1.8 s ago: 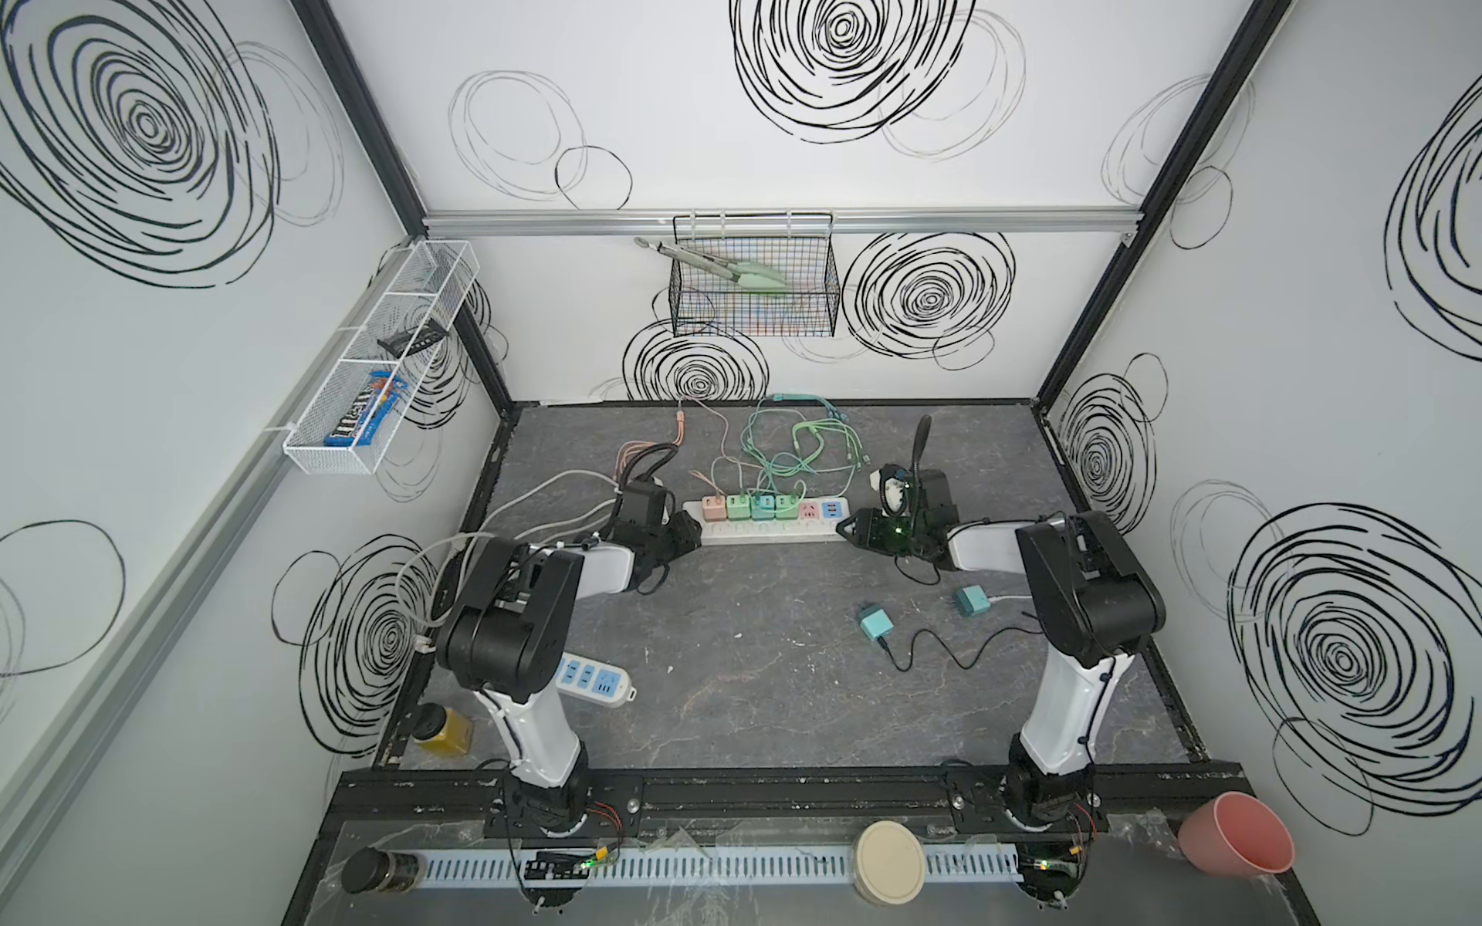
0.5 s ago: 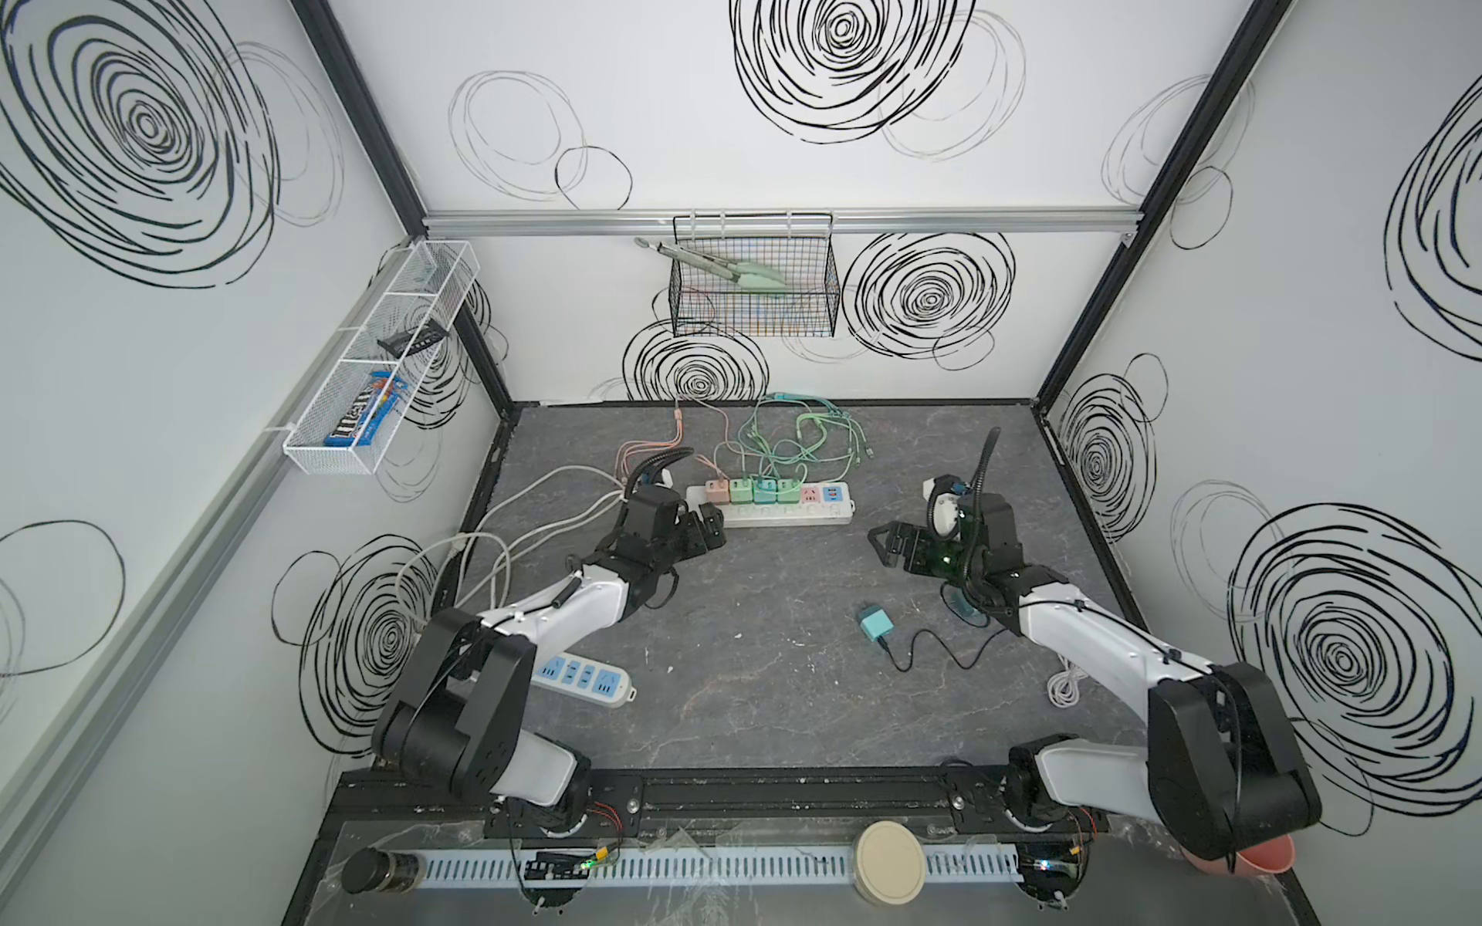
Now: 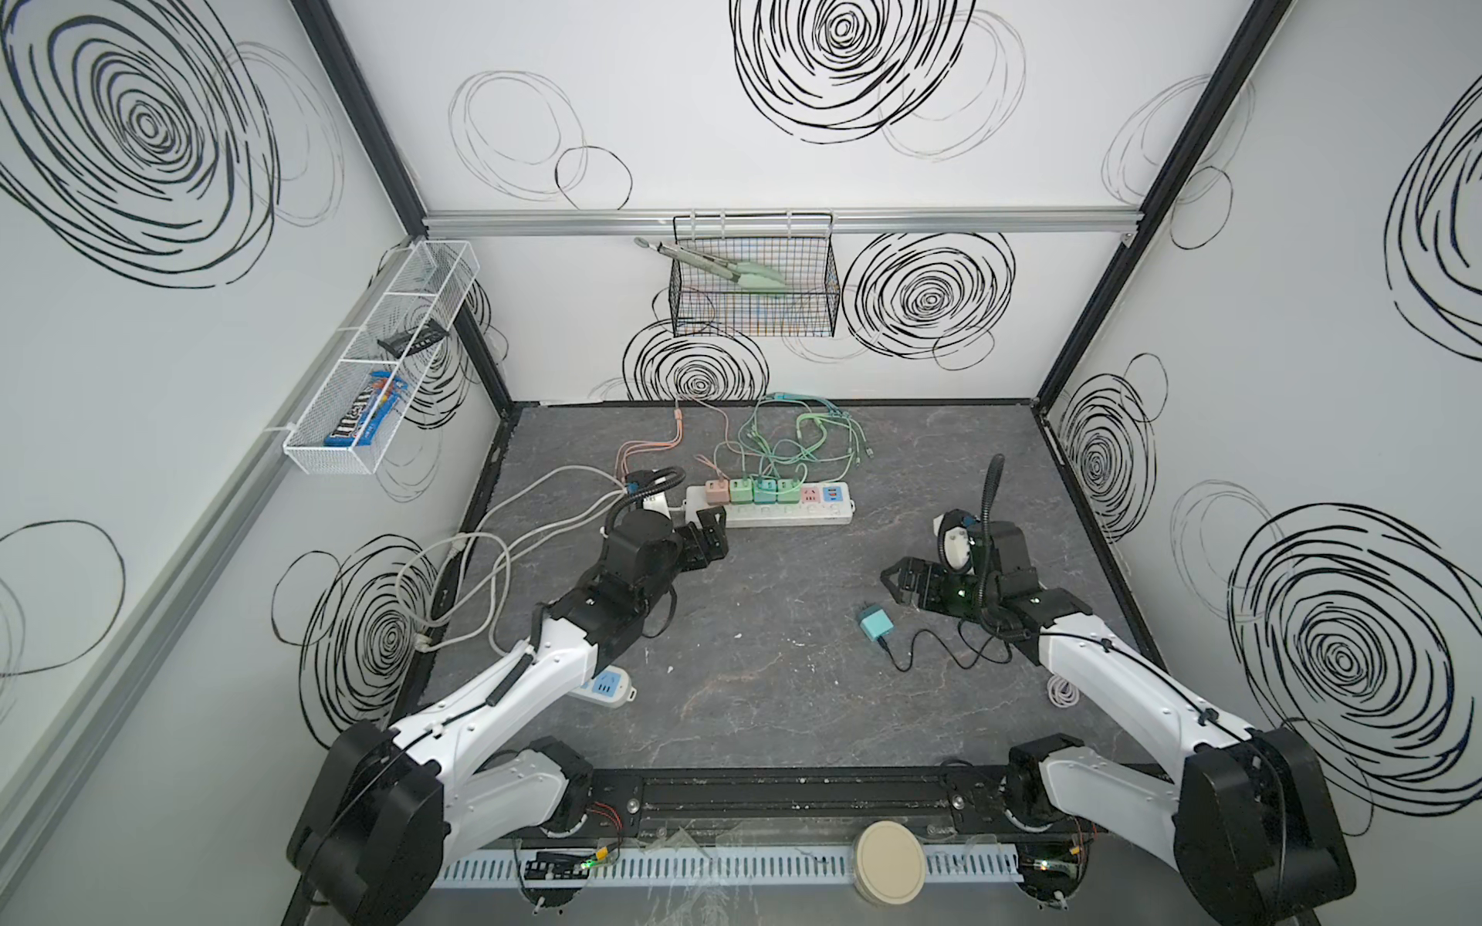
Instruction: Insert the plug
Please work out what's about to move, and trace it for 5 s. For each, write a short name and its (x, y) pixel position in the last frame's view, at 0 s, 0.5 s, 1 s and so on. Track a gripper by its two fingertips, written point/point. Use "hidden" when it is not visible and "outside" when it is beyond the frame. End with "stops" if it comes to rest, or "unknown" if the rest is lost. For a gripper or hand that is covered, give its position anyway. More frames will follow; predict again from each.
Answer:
small white power strip with blue sockets: (579, 674) (579, 674) (579, 674) (579, 674) (583, 667) (595, 652) (607, 638) (616, 625) (614, 625) (623, 639) (714, 632)
robot's left gripper: (673, 522)/(722, 510) (661, 533)/(709, 519) (638, 534)/(685, 513) (582, 608)/(628, 573) (537, 677)/(572, 626) (584, 647)/(609, 617) (651, 639)/(700, 607) (592, 648)/(634, 606) (562, 655)/(602, 608) (579, 641)/(610, 612) (677, 637)/(709, 614)
robot's right gripper: (882, 577)/(924, 587) (845, 645)/(892, 639) (832, 646)/(878, 633) (843, 607)/(893, 596) (845, 608)/(896, 595) (848, 598)/(900, 587) (848, 594)/(900, 582) stops

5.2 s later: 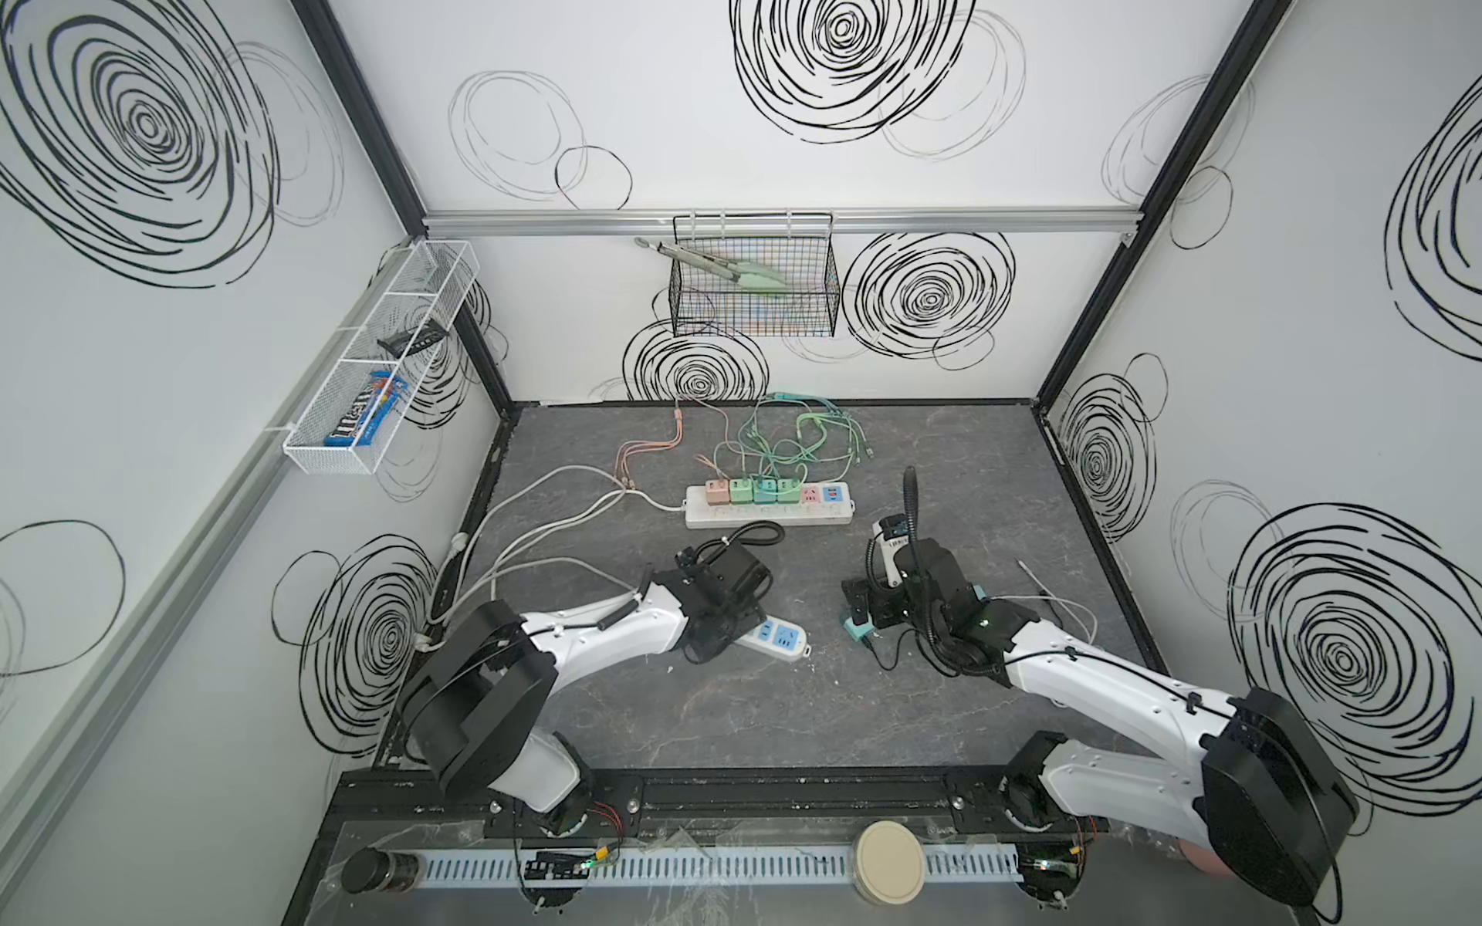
teal plug with black cable: (859, 625) (859, 625) (859, 625) (858, 624) (857, 623) (860, 617) (852, 594) (836, 560) (806, 609) (801, 616) (791, 606)
robot's left gripper: (717, 635)/(752, 611) (703, 595)/(752, 567) (655, 576)/(701, 555) (684, 588)/(730, 573) (707, 604)/(753, 589) (687, 580)/(735, 568) (731, 524)/(786, 552) (776, 543)/(786, 604) (791, 558)/(784, 604) (797, 586)/(789, 614) (789, 592)/(788, 609)
robot's right gripper: (845, 584)/(895, 571) (828, 599)/(873, 581) (846, 624)/(892, 616) (842, 638)/(877, 629) (842, 640)/(871, 631) (853, 633)/(874, 627) (869, 576)/(888, 572) (835, 583)/(846, 571) (809, 627)/(816, 611) (802, 635)/(806, 619) (810, 617)/(824, 586)

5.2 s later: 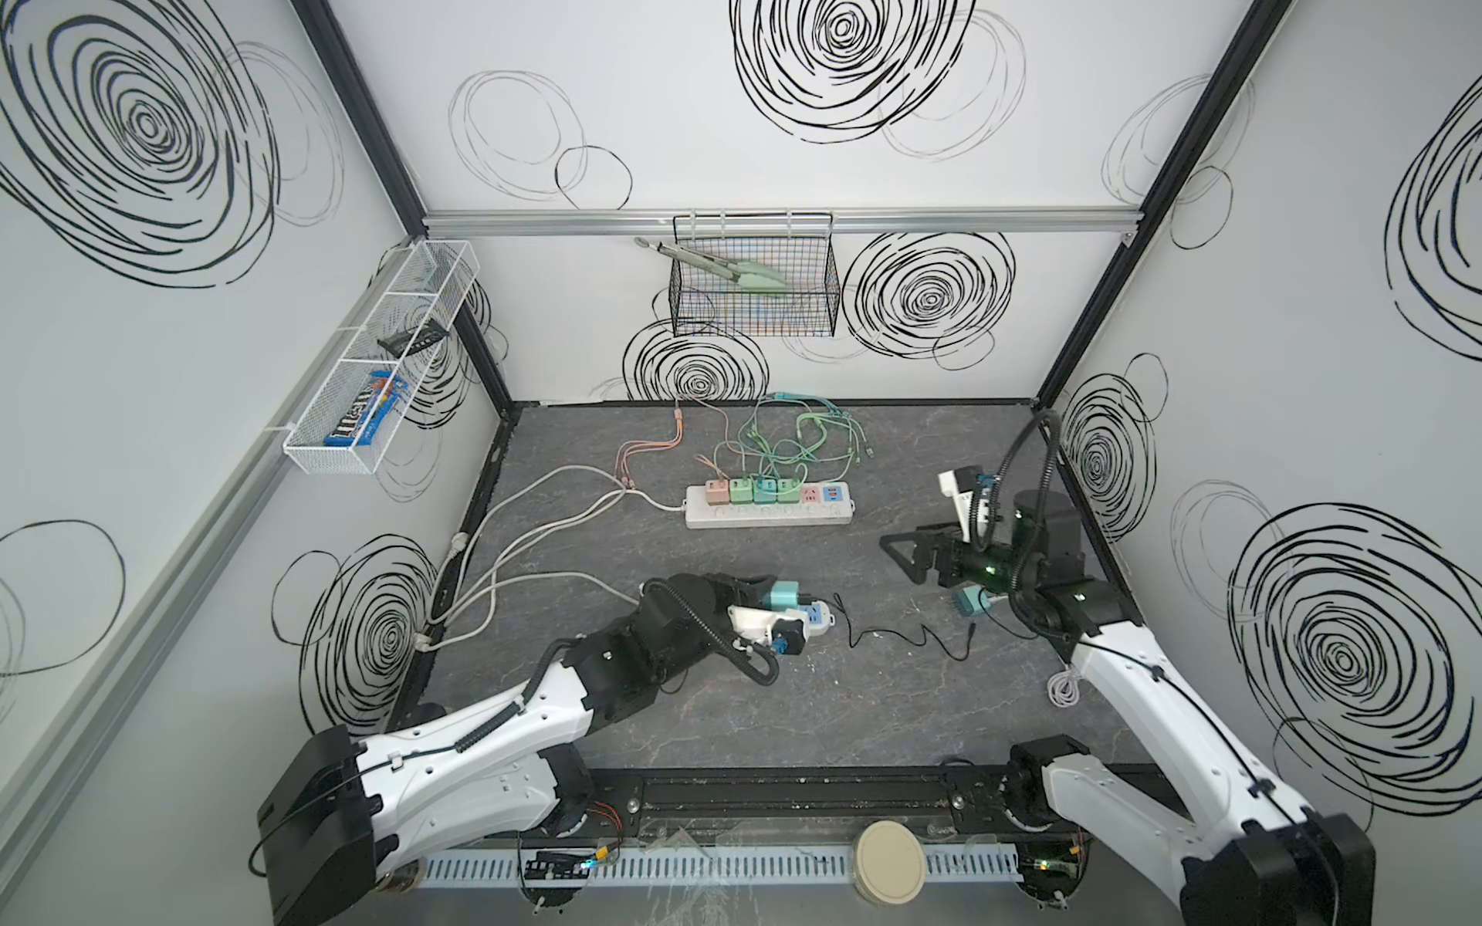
teal plug with black cable: (785, 595) (784, 596) (778, 592) (759, 573) (743, 580) (727, 586) (725, 589) (741, 591) (753, 603) stops
robot's left gripper: (776, 580)/(779, 598) (776, 581)/(780, 599) (776, 587)/(780, 605) (769, 557)/(781, 572) (717, 599)/(730, 602) (706, 601)/(717, 601) (733, 600)/(742, 604) (745, 599)/(754, 607) (758, 608)/(766, 620) (765, 618)/(772, 631) (751, 596)/(775, 627)
robot's right gripper: (880, 542)/(913, 534) (902, 599)/(924, 640) (885, 626)/(893, 649) (844, 506)/(844, 506) (661, 505)/(667, 502) (691, 513)/(722, 489) (769, 550)/(787, 514) (777, 600)/(779, 562) (777, 614)/(772, 585) (762, 618)/(755, 593) (763, 615)/(759, 603)

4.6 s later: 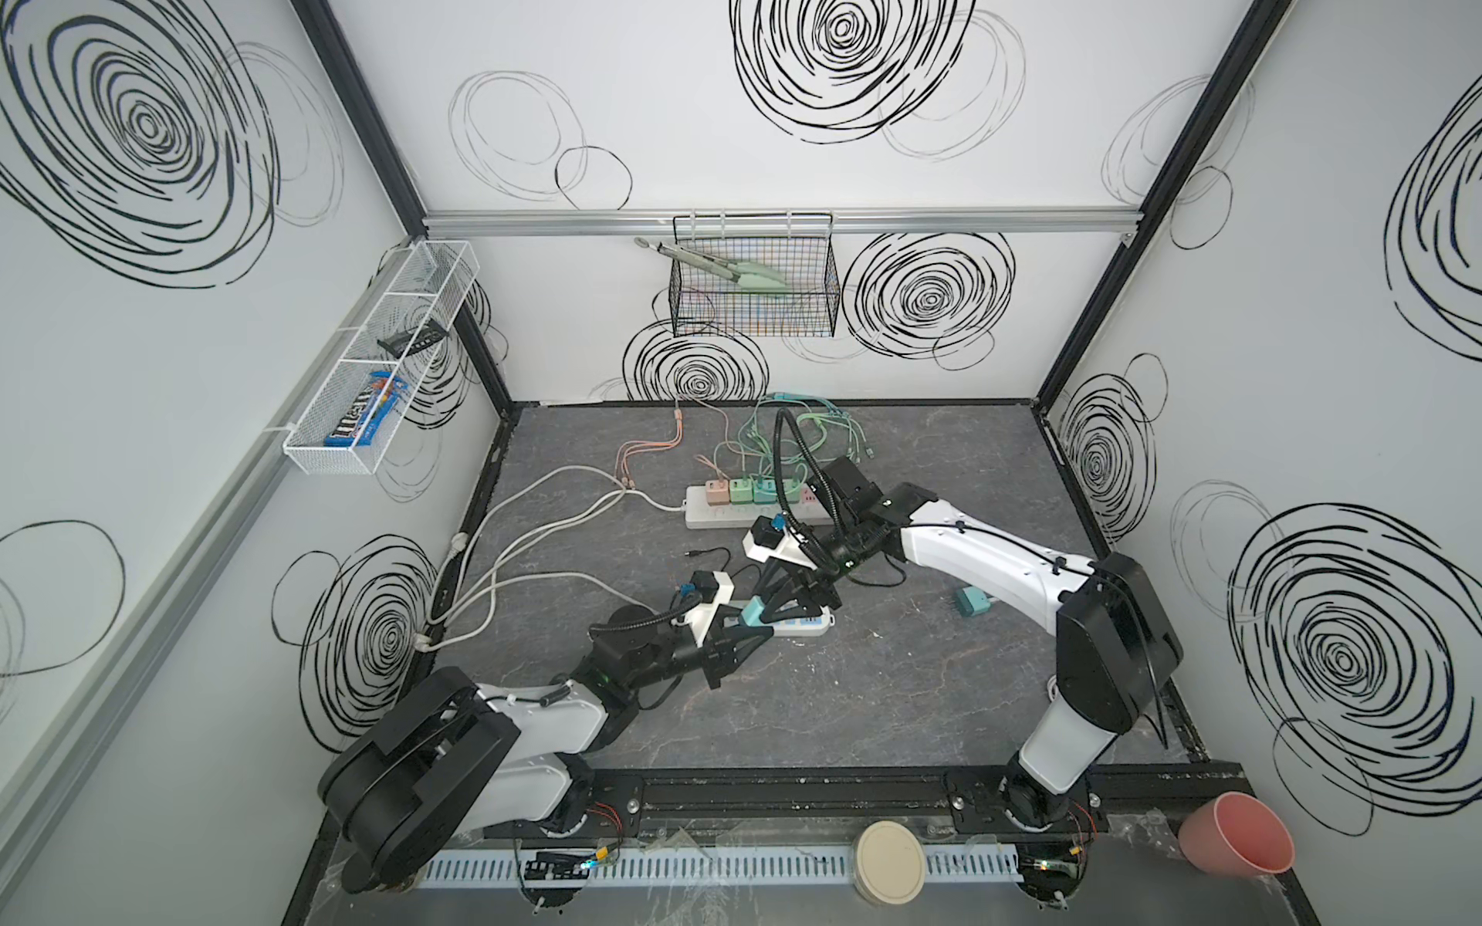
teal plug with black cable: (757, 611) (761, 600) (771, 588) (772, 584) (773, 585) (772, 593) hidden hidden hidden hidden hidden
robot's left gripper: (765, 618)/(772, 631) (746, 591)/(773, 622) (724, 588)/(755, 598) (759, 595)/(786, 587) (786, 613)/(809, 604) (766, 555)/(766, 555) (644, 482)/(645, 481) (638, 499)/(639, 499) stops
robot's right gripper: (762, 619)/(756, 597) (766, 609)/(761, 596) (782, 591)/(778, 577) (780, 590)/(776, 574) (783, 593)/(779, 577) (785, 599)/(780, 584) (754, 622)/(751, 608) (751, 622)/(749, 608) (753, 617)/(752, 603) stops

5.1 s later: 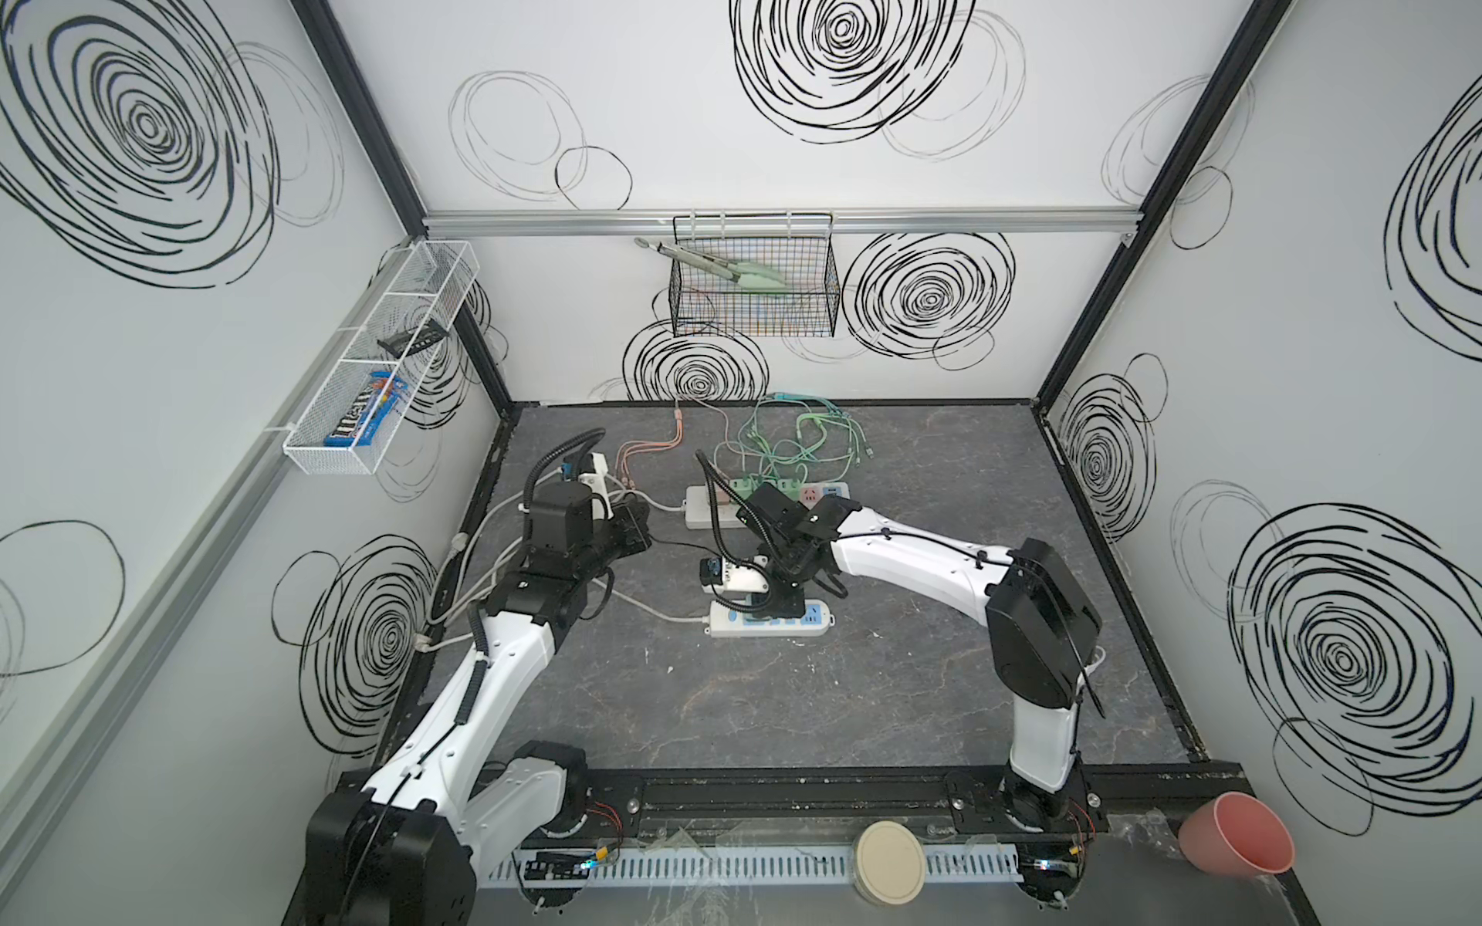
robot's left gripper: (646, 507)/(647, 507) (649, 509)/(650, 508) (651, 510)/(651, 510) (652, 512)/(653, 511) (652, 514)/(652, 514) (605, 490)/(606, 490) (539, 519)/(572, 497) (573, 517)/(625, 497) (639, 496)/(697, 498) stops
robot's right gripper: (757, 611)/(757, 598) (756, 613)/(756, 599) (754, 615)/(754, 602) (756, 622)/(756, 608) (743, 634)/(743, 576) (791, 570)/(818, 516) (913, 485)/(967, 481) (975, 502)/(1022, 526) (976, 546)/(1015, 582) (965, 560)/(1004, 601) (956, 566)/(992, 605)

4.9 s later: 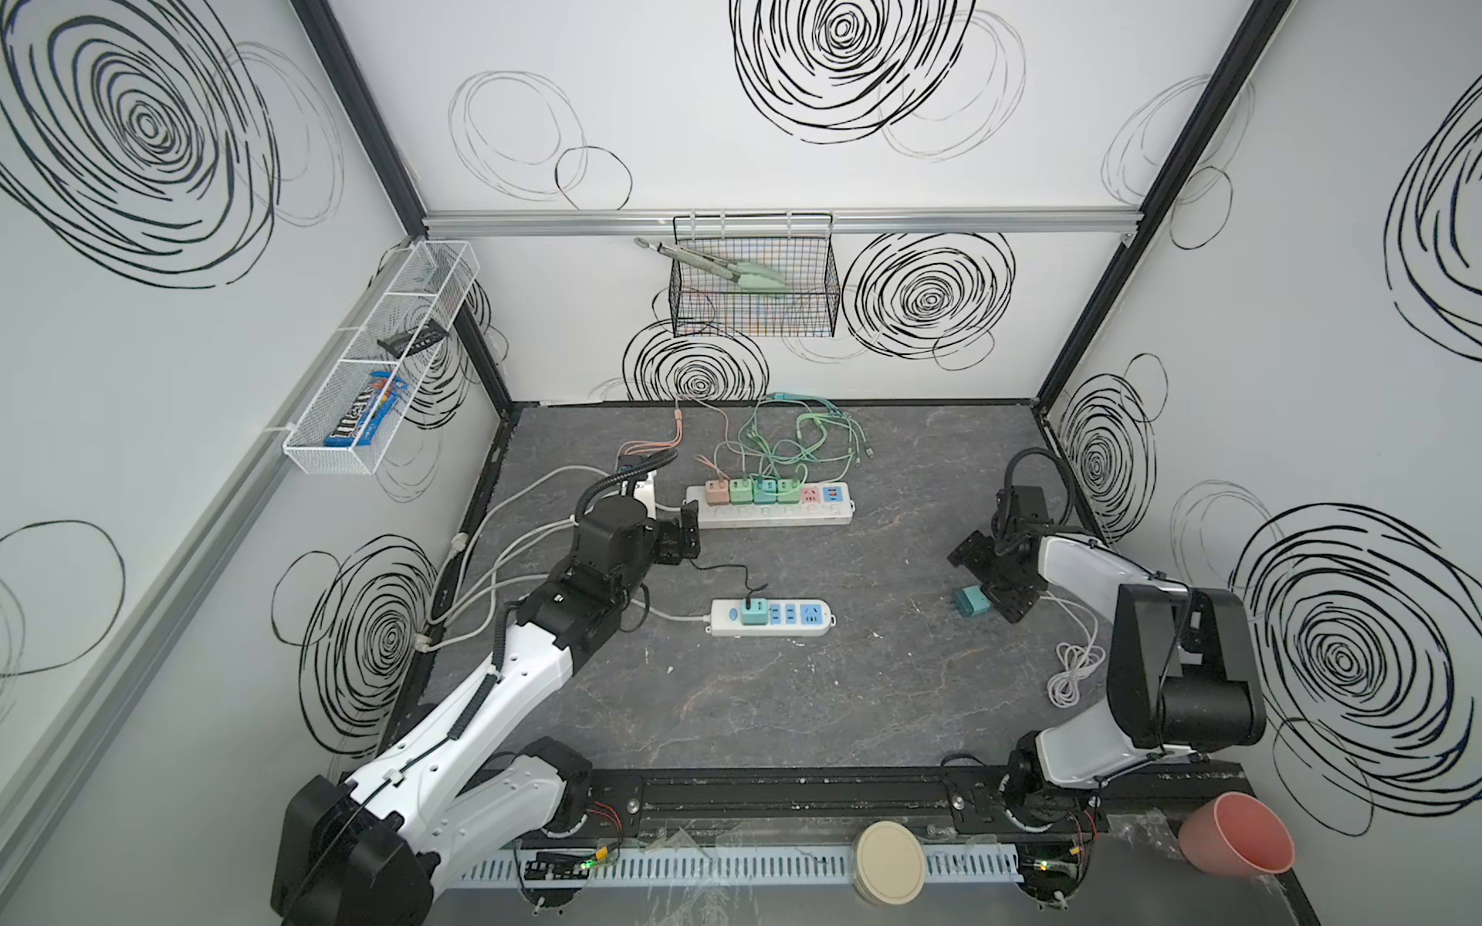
teal plug with white cable: (972, 600) (968, 601) (932, 619) (891, 640) (887, 642) (887, 643) hidden hidden hidden (854, 607) (841, 578)
robot's left gripper: (636, 501)/(695, 504) (620, 497)/(680, 498) (630, 495)/(689, 497) (651, 508)/(709, 518) (696, 528)/(751, 550) (818, 604)/(861, 647) (874, 630)/(906, 665) (880, 638)/(899, 661) (851, 634)/(869, 653) (837, 599)/(854, 621) (820, 576)/(834, 600)
robot's right gripper: (957, 564)/(995, 604) (958, 584)/(982, 612) (933, 601)/(952, 622) (859, 647)/(884, 671) (847, 603)/(890, 646) (914, 575)/(948, 608) (933, 570)/(963, 605) (946, 565)/(974, 601) (934, 565)/(959, 595) (900, 576)/(924, 592) (886, 584)/(905, 590)

